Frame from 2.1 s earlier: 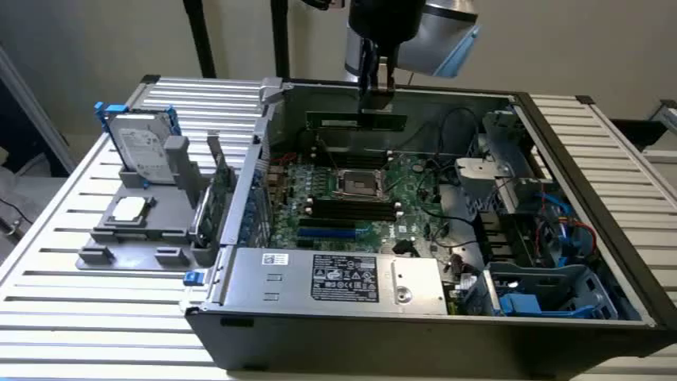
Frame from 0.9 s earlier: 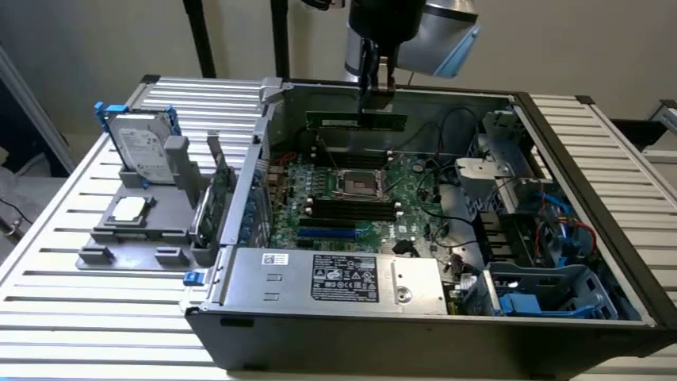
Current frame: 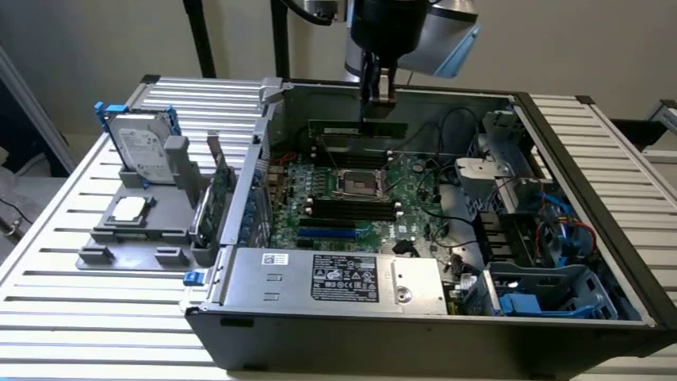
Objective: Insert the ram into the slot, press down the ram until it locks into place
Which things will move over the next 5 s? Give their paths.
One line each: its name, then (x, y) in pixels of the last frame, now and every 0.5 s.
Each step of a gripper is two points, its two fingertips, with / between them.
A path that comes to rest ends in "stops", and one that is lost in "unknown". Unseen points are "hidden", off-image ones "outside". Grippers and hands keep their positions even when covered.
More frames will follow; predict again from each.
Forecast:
green RAM stick: (358, 130) (359, 137) (361, 144) (363, 151) (365, 158) (366, 164) (365, 170) (364, 175) (364, 180) (363, 184) (362, 188)
gripper: (370, 120)/(370, 121) (371, 126)/(371, 128) (371, 132)/(372, 134) (372, 139)/(372, 141) (375, 147)/(375, 149) (376, 155)/(376, 157) (375, 160)/(375, 162) (374, 165)/(374, 167) (373, 170)/(373, 171) (372, 174)/(372, 176) (371, 178)/(371, 180)

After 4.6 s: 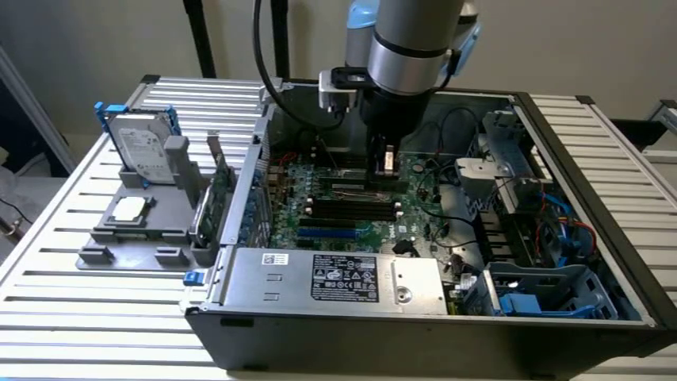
green RAM stick: (363, 185) (361, 188) (360, 192) (359, 195) (358, 198) (357, 199) (356, 200) stops
gripper: (372, 175)/(372, 177) (370, 179)/(371, 181) (368, 183)/(368, 185) (366, 186)/(366, 188) (365, 189)/(365, 190) (365, 189)/(365, 191) (364, 191)/(364, 192) stops

